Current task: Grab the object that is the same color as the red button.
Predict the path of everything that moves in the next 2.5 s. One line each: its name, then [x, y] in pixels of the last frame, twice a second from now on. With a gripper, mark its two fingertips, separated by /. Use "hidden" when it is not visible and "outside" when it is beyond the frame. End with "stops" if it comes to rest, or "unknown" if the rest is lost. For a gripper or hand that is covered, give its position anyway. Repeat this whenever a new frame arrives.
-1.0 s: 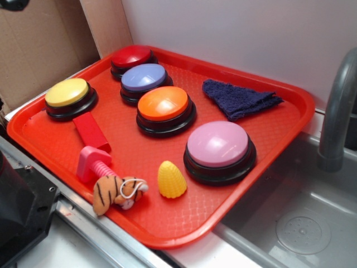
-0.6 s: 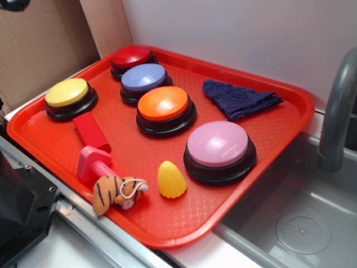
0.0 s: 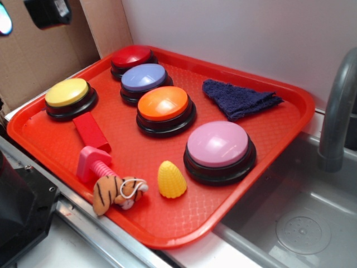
red rectangular block: [92, 134] [92, 134] [92, 134] [93, 133] [95, 126] [92, 116]
robot's right gripper: [7, 36]/[54, 27] [33, 81]/[79, 61] [58, 116]/[96, 96] [75, 137]/[111, 119] [87, 134]/[114, 118] [86, 120]/[113, 106]

